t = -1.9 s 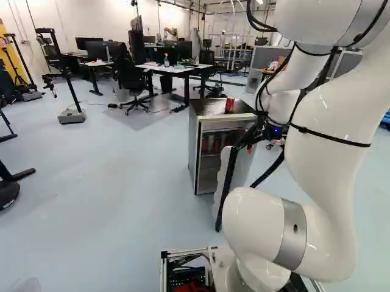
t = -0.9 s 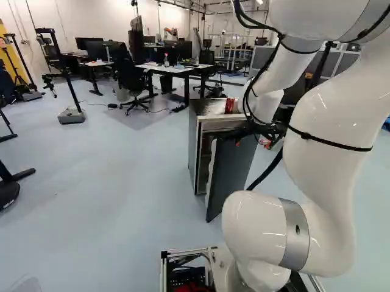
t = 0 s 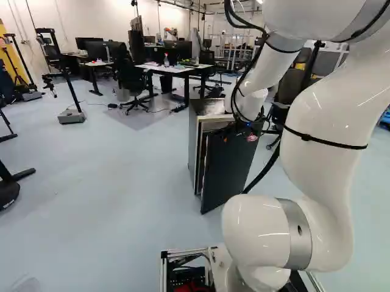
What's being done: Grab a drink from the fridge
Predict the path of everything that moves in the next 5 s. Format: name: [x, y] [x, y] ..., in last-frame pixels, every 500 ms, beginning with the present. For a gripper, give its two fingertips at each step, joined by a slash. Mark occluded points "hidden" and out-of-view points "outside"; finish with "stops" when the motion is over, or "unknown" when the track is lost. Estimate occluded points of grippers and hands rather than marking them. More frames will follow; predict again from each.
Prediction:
robot's right gripper: [225, 141]/[249, 139] [220, 138]/[243, 136] [217, 135]/[239, 133] [214, 133]/[235, 130] [214, 132]/[235, 130] [213, 130]/[234, 127] [213, 127]/[234, 125] [213, 128]/[234, 126] [213, 132]/[235, 130] [213, 133]/[236, 131] [216, 128]/[240, 128]

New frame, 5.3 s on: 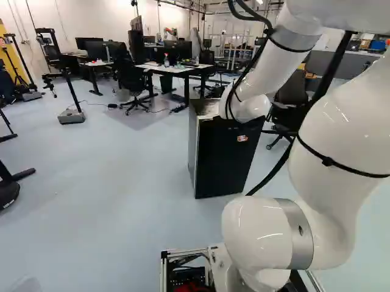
robot's right gripper: [217, 122]/[240, 122] [216, 116]/[239, 115] [215, 111]/[238, 111] [215, 109]/[237, 109] [216, 108]/[238, 109] [218, 108]/[239, 109] [220, 107]/[240, 107] [220, 105]/[240, 105] [220, 104]/[240, 104] [219, 103]/[239, 103] [222, 102]/[235, 103]

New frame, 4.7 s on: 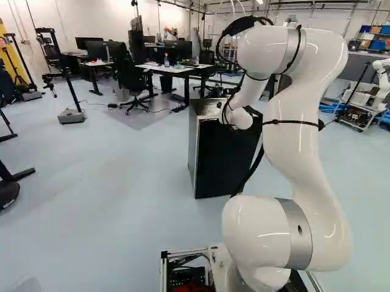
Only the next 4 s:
robot's right gripper: [219, 103]/[239, 103] [225, 102]/[232, 102] [225, 100]/[232, 100] [226, 97]/[233, 98] [225, 97]/[232, 98] [224, 98]/[231, 98] [220, 100]/[228, 100] [216, 105]/[224, 105] [212, 114]/[220, 114]

